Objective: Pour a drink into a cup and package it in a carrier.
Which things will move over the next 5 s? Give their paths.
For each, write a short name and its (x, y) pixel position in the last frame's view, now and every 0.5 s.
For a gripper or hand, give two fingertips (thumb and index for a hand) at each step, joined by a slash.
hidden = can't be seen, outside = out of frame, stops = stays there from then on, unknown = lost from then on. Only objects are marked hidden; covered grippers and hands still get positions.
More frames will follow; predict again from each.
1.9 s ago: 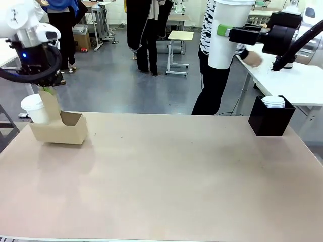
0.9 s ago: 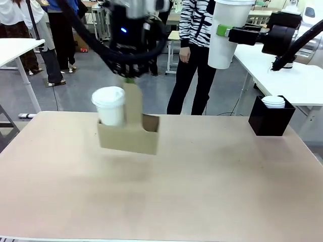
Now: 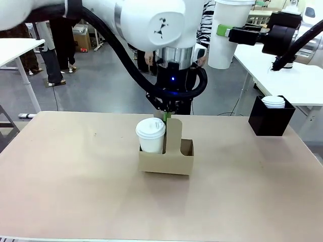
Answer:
white lidded paper cup: (228, 31) (228, 31) (228, 31) (228, 32) (215, 50) (199, 73) (198, 75) (194, 99) (192, 110) (189, 125) (186, 135)
hand on the left: (152, 63)/(150, 65) (156, 69)/(154, 71) (153, 72)/(151, 75) (136, 82)/(135, 86) (140, 90)/(138, 93) (149, 95)/(147, 98) (146, 105)/(144, 108) (136, 111)/(134, 115) (135, 111)/(132, 115) (142, 111)/(139, 116) (153, 111)/(150, 116)
hand on the right: (198, 64)/(200, 67) (201, 73)/(202, 76) (195, 79)/(196, 82) (189, 76)/(191, 80) (192, 89)/(193, 92) (204, 99)/(204, 103) (205, 98)/(205, 102) outside outside (204, 107)/(205, 111) (207, 110)/(208, 115)
robot's left gripper: (168, 119)/(167, 119) (172, 125)/(171, 125) (176, 124)/(167, 123) (182, 116)/(164, 115) (136, 76)/(113, 74) (78, 96)/(67, 85) (78, 96)/(68, 85) (68, 116)/(60, 100) (63, 125)/(61, 107) stops
robot's right gripper: (219, 27)/(214, 28) (219, 27)/(214, 28) (219, 27)/(214, 28) (219, 27)/(214, 28) (205, 43)/(209, 45) (187, 70)/(192, 76) (187, 74)/(192, 80) (183, 95)/(187, 103) (180, 106)/(185, 114) (174, 123)/(181, 132) (172, 134)/(180, 142)

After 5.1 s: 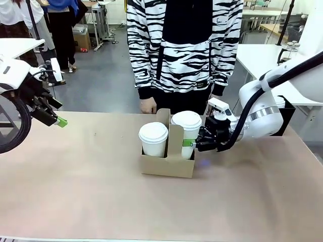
brown cardboard cup carrier: (168, 152) (168, 152) (168, 152) (168, 152) (168, 152) (168, 152) (168, 152) (168, 152) (169, 150) (179, 133) (220, 84)
white lidded paper cup: (154, 145) (154, 145) (154, 145) (154, 145) (154, 145) (154, 145) (154, 145) (154, 145) (155, 143) (167, 126) (216, 80)
white lidded paper cup: (186, 137) (186, 141) (187, 144) (187, 144) (187, 144) (187, 144) (187, 144) (187, 144) (187, 143) (195, 125) (228, 76)
hand on the left: (155, 111)/(152, 115) (156, 111)/(153, 115) (156, 111)/(153, 115) (156, 110)/(153, 115) (155, 110)/(152, 114) (155, 110)/(151, 114) (157, 108)/(154, 113) (168, 108)/(163, 114) (176, 117)/(169, 127) (190, 102)/(186, 110) (232, 53)/(230, 58)
hand on the right: (208, 111)/(208, 115) (210, 109)/(211, 114) (211, 108)/(212, 113) (211, 107)/(212, 112) (209, 110)/(208, 114) (208, 110)/(206, 115) (208, 111)/(206, 115) (210, 109)/(208, 113) (209, 102)/(207, 106) (200, 89)/(198, 93) outside
robot's right gripper: (172, 136)/(180, 144) (173, 140)/(185, 152) (176, 137)/(189, 151) (189, 126)/(201, 142) (222, 106)/(225, 124) (283, 119)/(271, 133) (298, 129)/(282, 138) stops

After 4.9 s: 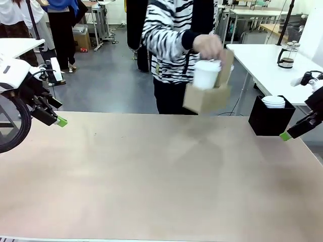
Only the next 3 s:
brown cardboard cup carrier: (209, 88) (261, 66) (287, 58) (295, 59) (301, 60) stops
white lidded paper cup: (204, 84) (266, 63) (295, 55) (301, 56) (306, 57) stops
white lidded paper cup: (220, 81) (259, 59) (280, 53) (288, 56) (295, 59) stops
hand on the left: (223, 56)/(220, 62) (271, 41)/(272, 44) (296, 37)/(300, 39) (307, 41)/(311, 43) (309, 48)/(313, 50) (279, 66)/(279, 68) (249, 84)/(246, 86)

